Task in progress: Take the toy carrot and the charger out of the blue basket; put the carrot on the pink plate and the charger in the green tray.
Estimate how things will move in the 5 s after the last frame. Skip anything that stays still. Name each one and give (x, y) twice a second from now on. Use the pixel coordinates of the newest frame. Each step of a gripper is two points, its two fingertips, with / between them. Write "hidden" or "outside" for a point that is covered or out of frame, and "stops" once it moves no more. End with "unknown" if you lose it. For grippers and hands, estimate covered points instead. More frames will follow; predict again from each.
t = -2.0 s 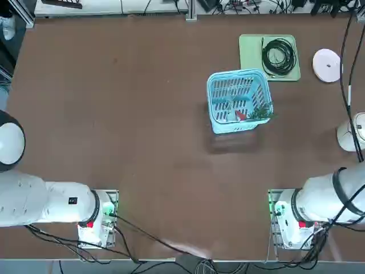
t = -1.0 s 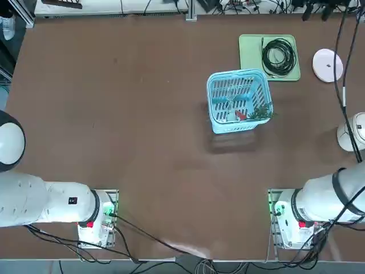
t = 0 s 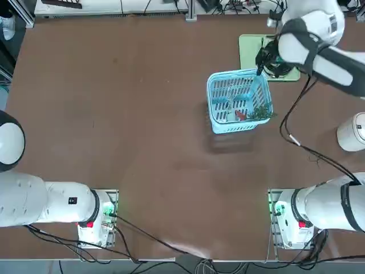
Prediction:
right gripper: (258, 75)/(276, 77) (248, 94)/(264, 96) (242, 106)/(258, 107) (238, 112)/(253, 114) (237, 116)/(251, 117) (236, 119)/(249, 120) (236, 119)/(249, 121) (236, 120)/(249, 121) (239, 120)/(245, 120) stops

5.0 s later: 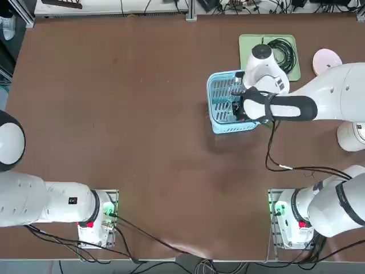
toy carrot with green leaves: (254, 116) (257, 108) (263, 100) (273, 85) (292, 64) (330, 45) (344, 41) (351, 45) (354, 51) (351, 57) (348, 59)
right gripper: (239, 119)/(245, 120) (240, 113)/(247, 114) (244, 106)/(254, 106) (253, 93)/(264, 93) (271, 73)/(283, 74) (306, 54)/(318, 55) (326, 51)/(338, 51) (335, 53)/(345, 52) (337, 58)/(346, 56) (335, 63)/(342, 59) (332, 64)/(339, 59)

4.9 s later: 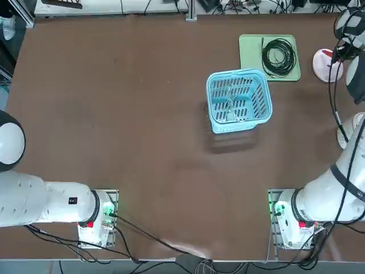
toy carrot with green leaves: (349, 59) (347, 60) (344, 63) (336, 72) (332, 77) stops
right gripper: (332, 63)/(339, 59) (330, 64)/(337, 58) (328, 65)/(335, 58) (327, 65)/(339, 61) (326, 65)/(341, 62) (323, 57)/(338, 55) (322, 47)/(340, 47) (311, 42)/(330, 43) (286, 50)/(305, 53) (261, 68)/(280, 70) (242, 90)/(259, 88)

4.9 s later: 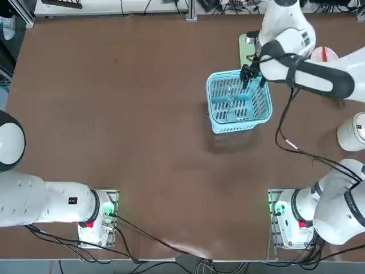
right gripper: (244, 88)/(262, 87) (236, 93)/(252, 91) (233, 93)/(248, 92) (230, 93)/(244, 92) (228, 92)/(241, 92) (226, 92)/(239, 92) (225, 92)/(238, 92) (226, 94)/(236, 94) (229, 94)/(232, 94) stops

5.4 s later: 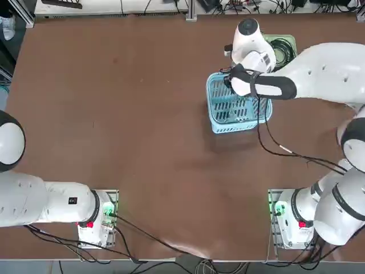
white charger with cable: (233, 103) (237, 100) (242, 95) (247, 90) (252, 78) (259, 60) (267, 45) (271, 40) (269, 43) (263, 48) (261, 52)
right gripper: (232, 93)/(235, 93) (237, 90)/(240, 90) (243, 84)/(247, 84) (250, 77)/(254, 77) (256, 59)/(261, 59) (265, 38)/(270, 38) (272, 25)/(277, 25) (275, 21)/(280, 21) (273, 25)/(278, 25) (267, 31)/(271, 31) (264, 38)/(269, 38)

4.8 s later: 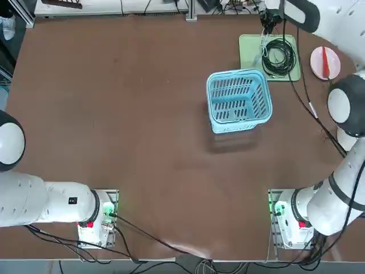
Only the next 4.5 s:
right gripper: (265, 34)/(270, 34) (263, 42)/(267, 42) (267, 42)/(271, 42) (263, 37)/(268, 37) (260, 33)/(269, 32) (262, 28)/(276, 26) (270, 19)/(286, 17) (283, 16)/(301, 15) (294, 17)/(314, 17) (295, 21)/(314, 21)

